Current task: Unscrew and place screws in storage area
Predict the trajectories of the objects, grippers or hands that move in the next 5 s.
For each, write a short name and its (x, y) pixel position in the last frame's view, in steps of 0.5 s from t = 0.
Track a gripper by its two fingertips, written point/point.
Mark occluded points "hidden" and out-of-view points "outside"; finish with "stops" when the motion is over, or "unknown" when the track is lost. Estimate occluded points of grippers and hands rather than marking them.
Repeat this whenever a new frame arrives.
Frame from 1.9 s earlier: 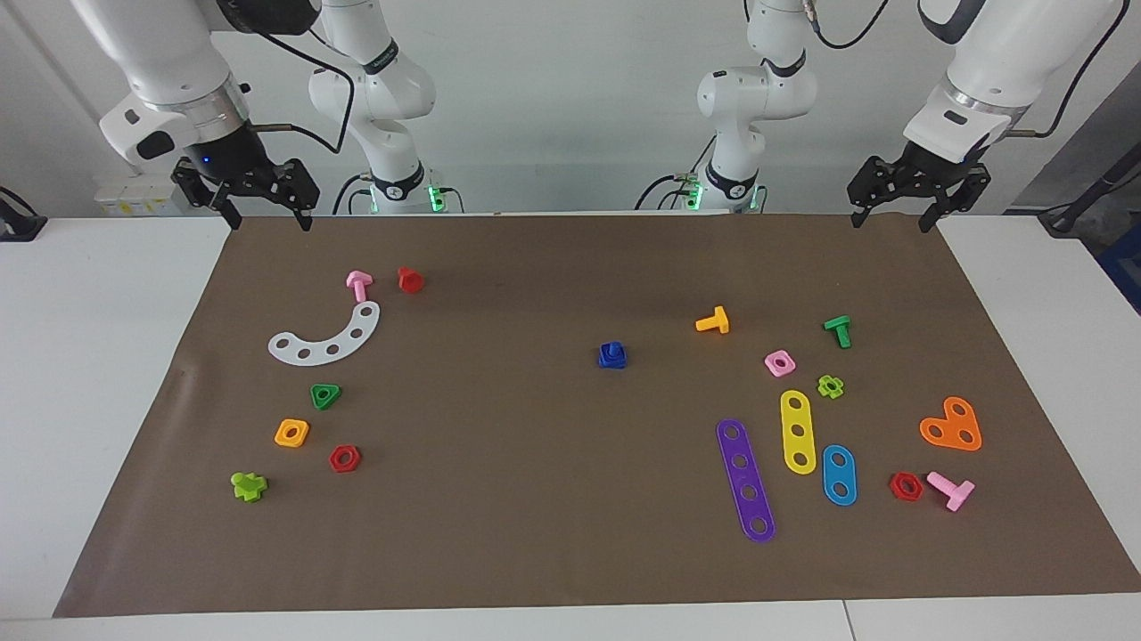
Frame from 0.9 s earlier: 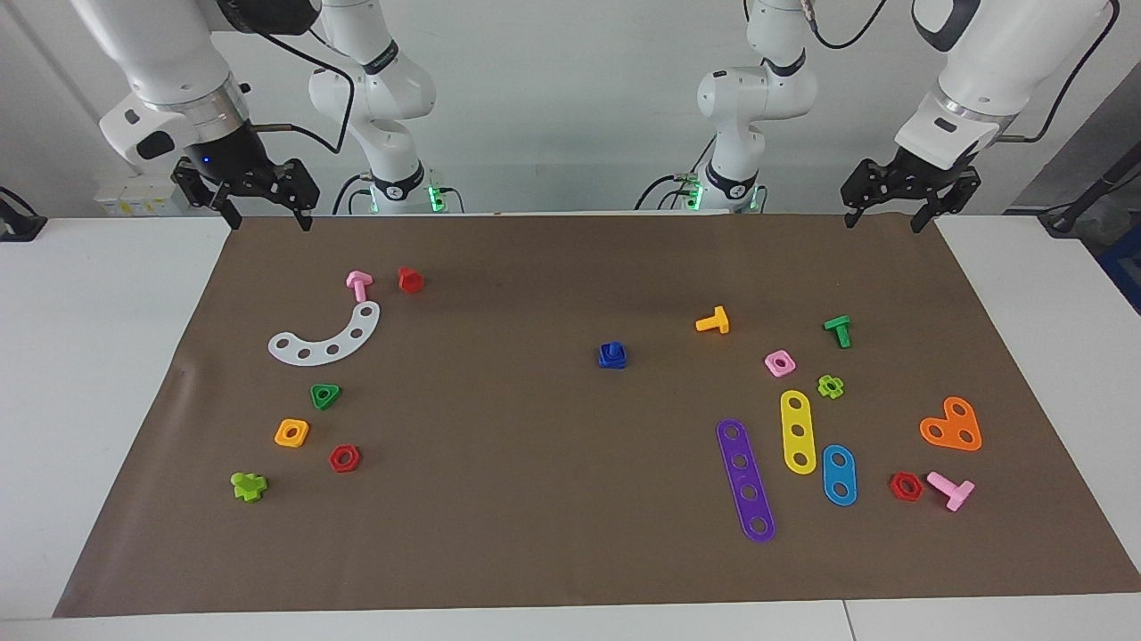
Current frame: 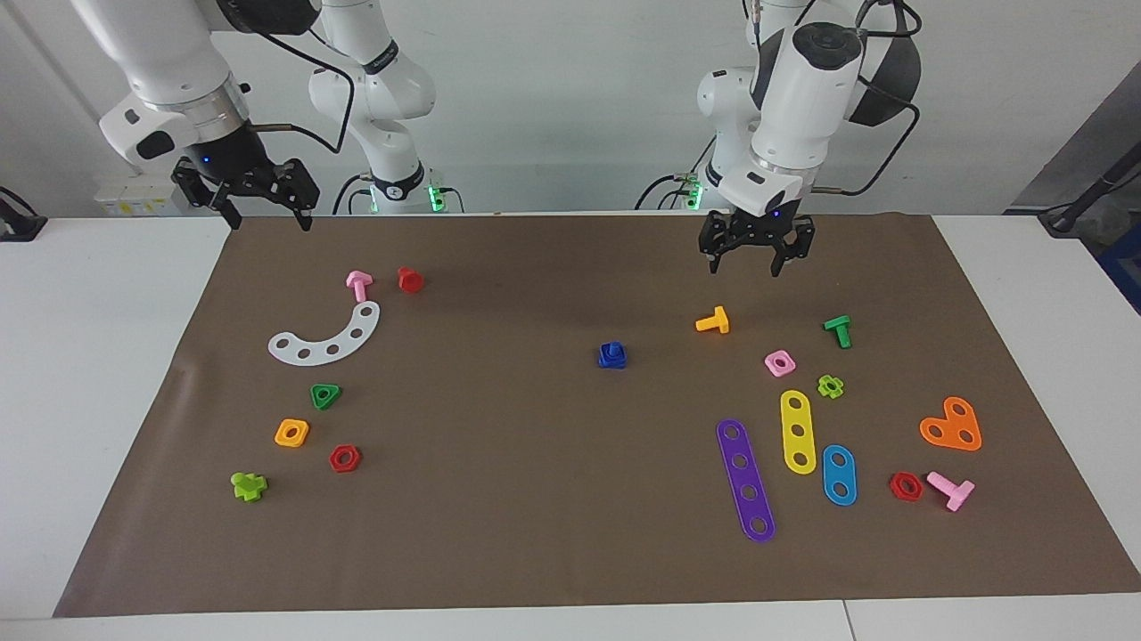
robot's left gripper: (713, 272)/(769, 274) (644, 298)/(697, 302) (611, 316)/(661, 323) (596, 327)/(644, 335) (585, 333)/(630, 340) (584, 338)/(628, 345) (588, 343)/(628, 349) (591, 345)/(626, 350) (597, 348)/(619, 351) (596, 348)/(618, 351) (598, 338)/(622, 342)

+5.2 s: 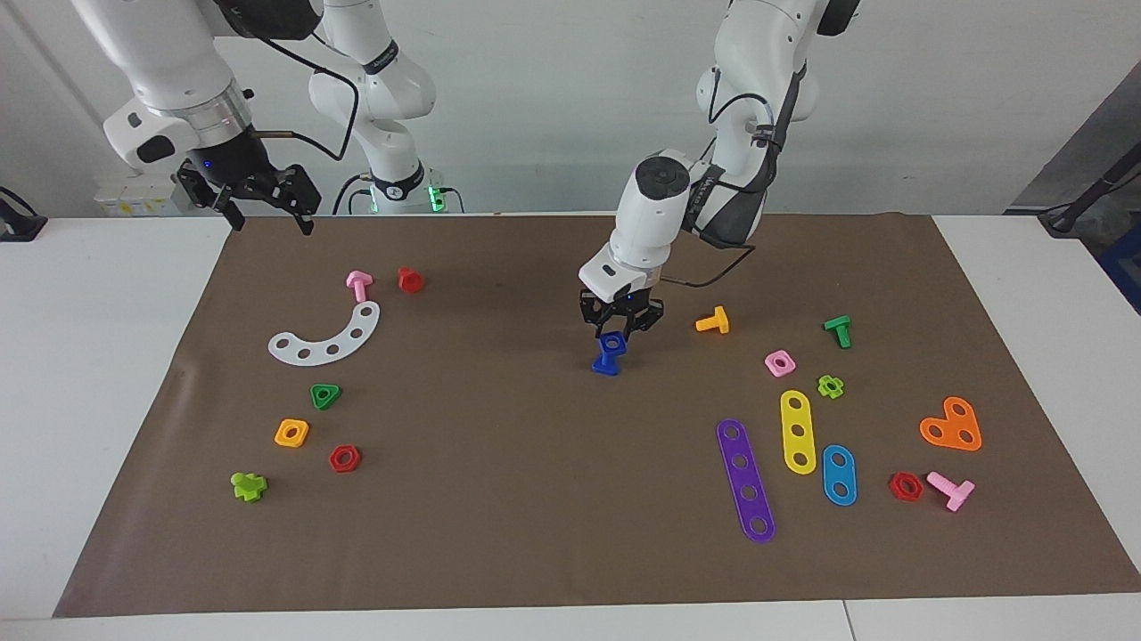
blue square nut: (613, 344) (655, 344) (699, 359) (726, 369) stops
blue triangular-head screw: (604, 363) (604, 363) (604, 363) (604, 363) (604, 363) (604, 363) (604, 363) (604, 363) (601, 363) (578, 358) (463, 370)
robot's left gripper: (603, 333)/(626, 336) (651, 341)/(676, 342) (702, 356)/(726, 358) (711, 362)/(735, 364) (723, 367)/(753, 369) (720, 359)/(768, 363) (757, 329)/(811, 332) (830, 267)/(890, 268) (873, 231)/(937, 233) stops
robot's right gripper: (241, 226)/(306, 230) (267, 239)/(332, 240) (393, 293)/(454, 290) (526, 326)/(579, 325) (582, 344)/(630, 340) (589, 361)/(623, 358) (595, 362)/(618, 360) (598, 362)/(614, 361) (602, 362)/(612, 361) (554, 356)/(565, 356) (402, 362)/(414, 362)

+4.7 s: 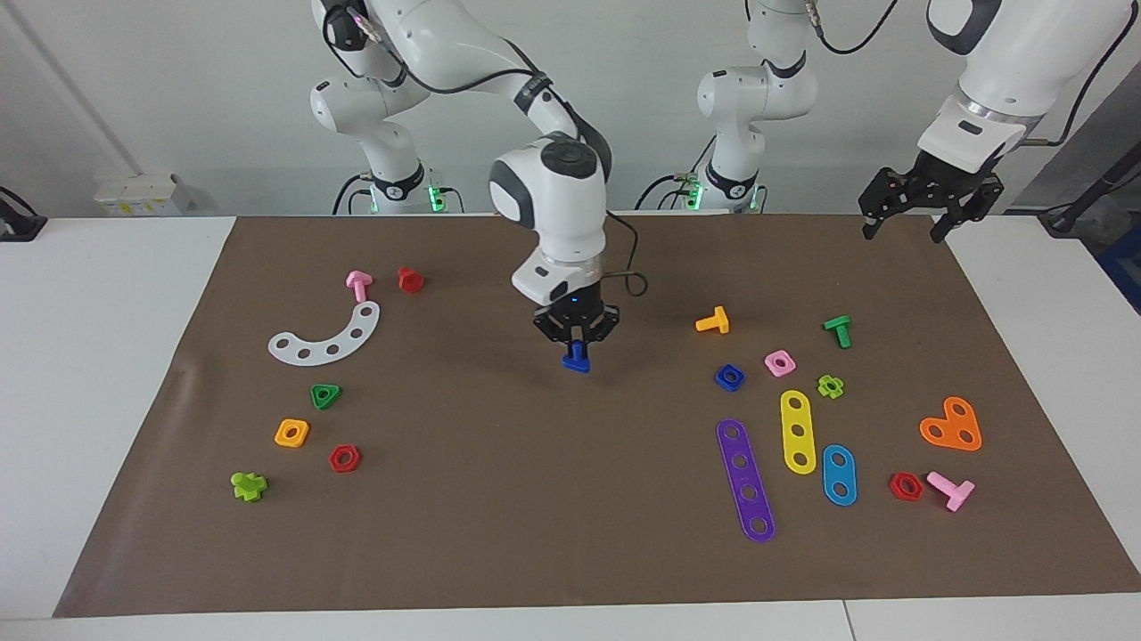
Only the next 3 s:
blue triangular-head screw: (576, 358) (399, 378) (365, 390) stops
robot's right gripper: (488, 357)/(500, 357) (382, 372)/(393, 372) (358, 386)/(369, 386) (358, 393)/(375, 393) (303, 365)/(361, 365) (244, 264)/(305, 270) (230, 222)/(292, 230)

